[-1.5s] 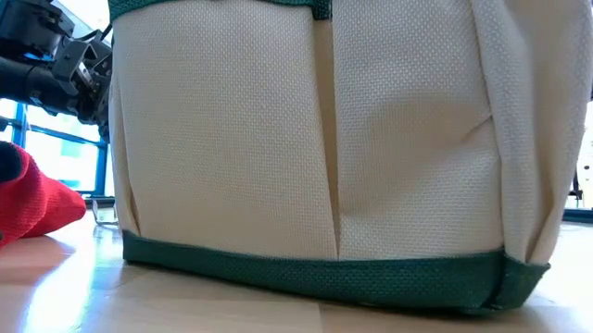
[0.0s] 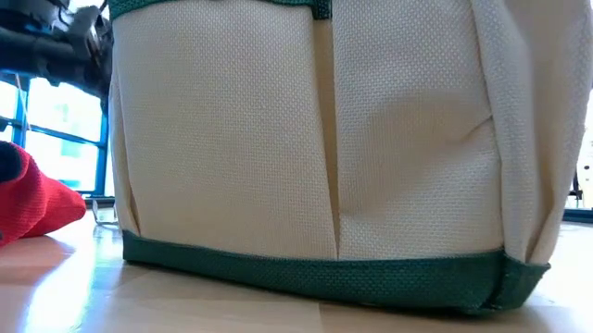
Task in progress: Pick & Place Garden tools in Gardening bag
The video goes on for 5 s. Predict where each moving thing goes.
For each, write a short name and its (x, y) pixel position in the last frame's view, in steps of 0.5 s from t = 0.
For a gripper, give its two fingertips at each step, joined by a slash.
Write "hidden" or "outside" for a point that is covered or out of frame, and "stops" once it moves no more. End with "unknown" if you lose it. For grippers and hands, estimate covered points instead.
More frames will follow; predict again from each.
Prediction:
robot's left gripper: (164, 83)/(163, 75) outside outside outside outside outside outside outside outside outside outside
robot's right gripper: (453, 77)/(452, 83) (456, 53)/(446, 79) (449, 48)/(437, 75) (444, 64)/(433, 90) (447, 71)/(434, 96) (454, 68)/(438, 96) (457, 74)/(441, 103) (457, 74)/(441, 103) (457, 75)/(441, 104) (458, 87)/(443, 115) (461, 76)/(444, 106)

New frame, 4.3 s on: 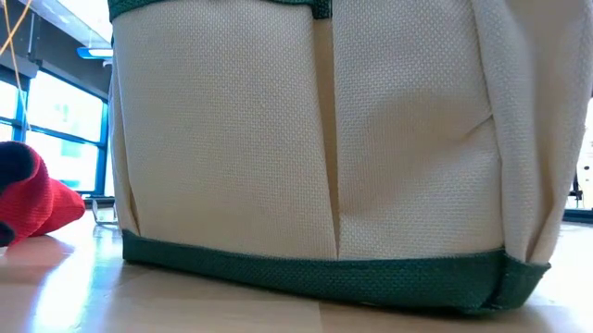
beige and green gardening bag: (345, 106) (345, 106) (345, 106) (338, 103) (260, 108) (241, 111) stops
robot's right gripper: (457, 79)/(442, 108) (460, 77)/(443, 107) (475, 70)/(454, 102) (492, 64)/(466, 98) (492, 64)/(466, 98) (494, 70)/(468, 103) (500, 22)/(466, 55) (437, 77)/(434, 85) (437, 134)/(441, 145) (435, 148)/(446, 154) (445, 179)/(460, 183)

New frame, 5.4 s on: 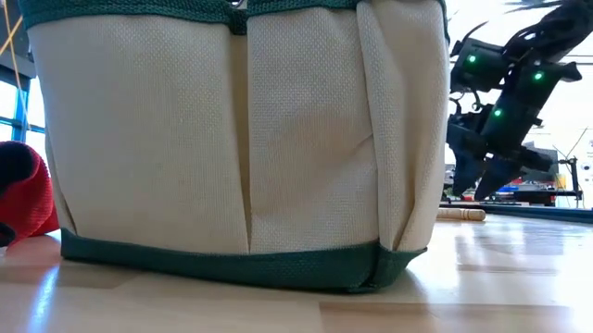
wooden-handled trowel: (424, 214) (425, 214) (425, 214) (427, 208) (427, 164) (416, 116) (415, 98) (422, 54) (439, 26) (447, 12) (450, 2)
robot's left gripper: outside outside outside (169, 5)/outside outside outside outside outside outside outside outside
robot's right gripper: (444, 203)/(462, 207) (445, 213)/(462, 214) (447, 228)/(459, 227) (455, 226)/(458, 225) (442, 181)/(444, 182) (433, 134)/(433, 137) (431, 120)/(430, 124) (437, 75)/(435, 81) (460, 55)/(456, 62) (469, 56)/(464, 62) (472, 28)/(465, 36)

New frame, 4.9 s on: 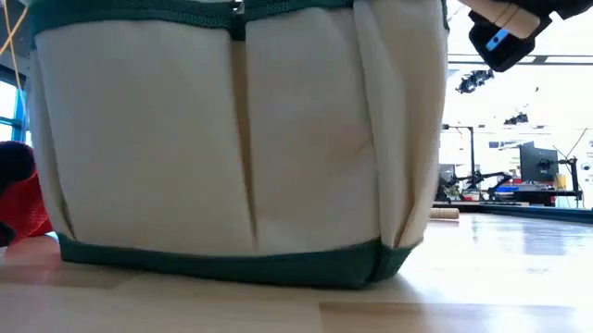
beige and green gardening bag: (239, 113) (259, 121) (278, 122) (267, 120) (260, 123) (252, 126) stops
wooden-handled trowel: (454, 0) (440, 9) (433, 14) (442, 25) (474, 42) (505, 59) (502, 42) (456, 10) (414, 7) (404, 25) (401, 39)
robot's left gripper: outside (101, 55)/outside (163, 92)/(118, 70) (220, 84)/(201, 82) (227, 67)/(212, 70) outside outside outside outside outside outside
robot's right gripper: (472, 26)/(465, 34) (462, 70)/(457, 76) (466, 56)/(460, 63) (468, 61)/(462, 68) (496, 98)/(490, 105) (569, 81)/(561, 89) (561, 22)/(551, 30) (527, 9)/(518, 19) (474, 10)/(468, 20) (460, 28)/(455, 36) (456, 37)/(453, 45)

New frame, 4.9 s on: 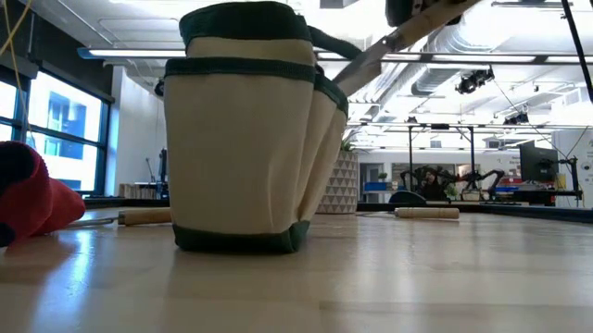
beige and green gardening bag: (252, 126) (253, 127) (252, 126) (252, 126) (252, 126) (253, 126) (254, 127) (263, 126) (276, 125) (272, 127) (270, 131)
wooden-handled trowel: (400, 39) (401, 39) (402, 32) (405, 23) (409, 16) (421, 30) (429, 39) (442, 41) (458, 47) (438, 55) (423, 61)
robot's right gripper: (453, 40)/(449, 47) (465, 33)/(461, 41) (458, 32)/(454, 40) (470, 26)/(465, 34) (479, 14)/(473, 23) (481, 14)/(476, 23) (497, 31)/(491, 39) (513, 21)/(507, 30) (539, 28)/(531, 37) (493, 49)/(488, 56) (478, 55)/(473, 62)

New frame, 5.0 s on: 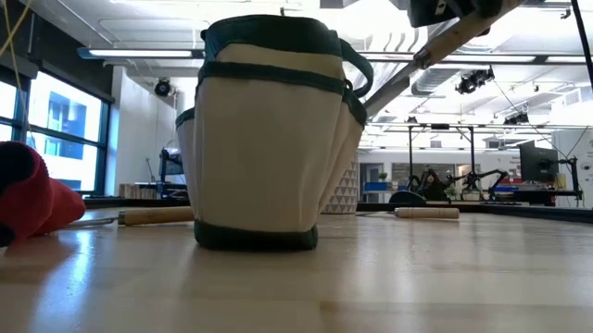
beige and green gardening bag: (270, 131) (270, 131) (271, 131) (280, 129) (294, 126) (289, 128) (295, 128) (306, 126) (316, 124) (314, 125) (312, 128)
wooden-handled trowel: (423, 61) (420, 62) (418, 63) (416, 65) (415, 66) (424, 61) (426, 72) (432, 71) (434, 70) (431, 72) (429, 74)
robot's left gripper: outside (118, 91)/(114, 86) (176, 130)/(177, 124) (182, 139)/(184, 134) (222, 138)/(224, 130) (261, 123)/(267, 111) (261, 129)/(267, 119) (285, 145)/(291, 133) (289, 142)/(294, 129) (295, 136)/(301, 124) (300, 131)/(306, 117)
robot's right gripper: (477, 56)/(473, 62) (470, 61)/(466, 66) (473, 60)/(469, 66) (470, 62)/(466, 67) (470, 62)/(465, 67) (486, 54)/(481, 60) (479, 70)/(474, 76) (501, 54)/(496, 61) (492, 54)/(489, 62) (479, 62)/(476, 70) (476, 64)/(473, 72)

